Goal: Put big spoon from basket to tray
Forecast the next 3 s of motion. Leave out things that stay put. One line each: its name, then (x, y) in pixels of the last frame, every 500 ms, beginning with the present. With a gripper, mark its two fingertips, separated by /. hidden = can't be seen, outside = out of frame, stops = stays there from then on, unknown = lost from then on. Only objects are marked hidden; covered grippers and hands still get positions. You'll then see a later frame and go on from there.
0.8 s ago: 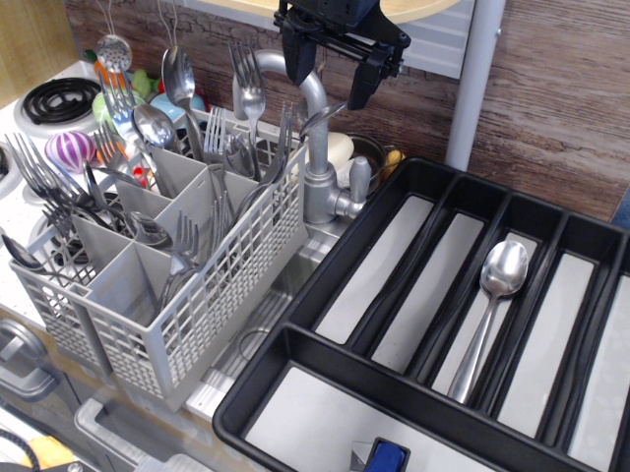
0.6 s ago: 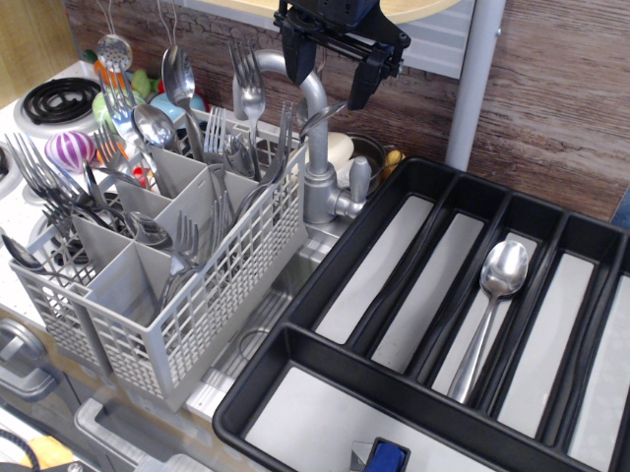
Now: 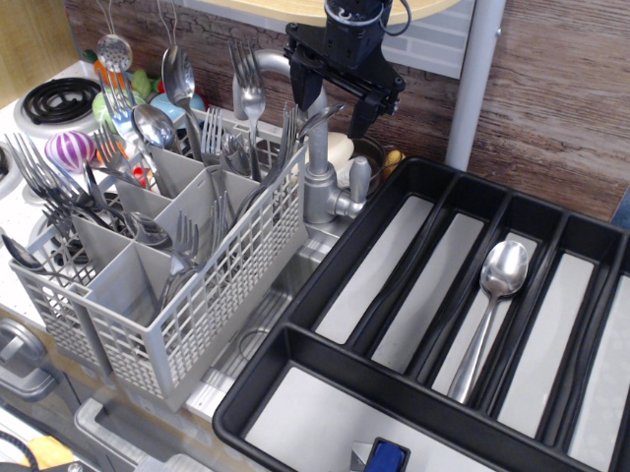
big silver spoon: (283, 165) (283, 165) (282, 165) (314, 130) (412, 114) (489, 116) (477, 184)
black robot gripper: (303, 110)/(354, 138) (295, 121)/(333, 150) (300, 131)/(312, 141) (320, 66)/(331, 76) (402, 43)/(414, 51) (465, 38)/(477, 44) (449, 107)/(461, 113)

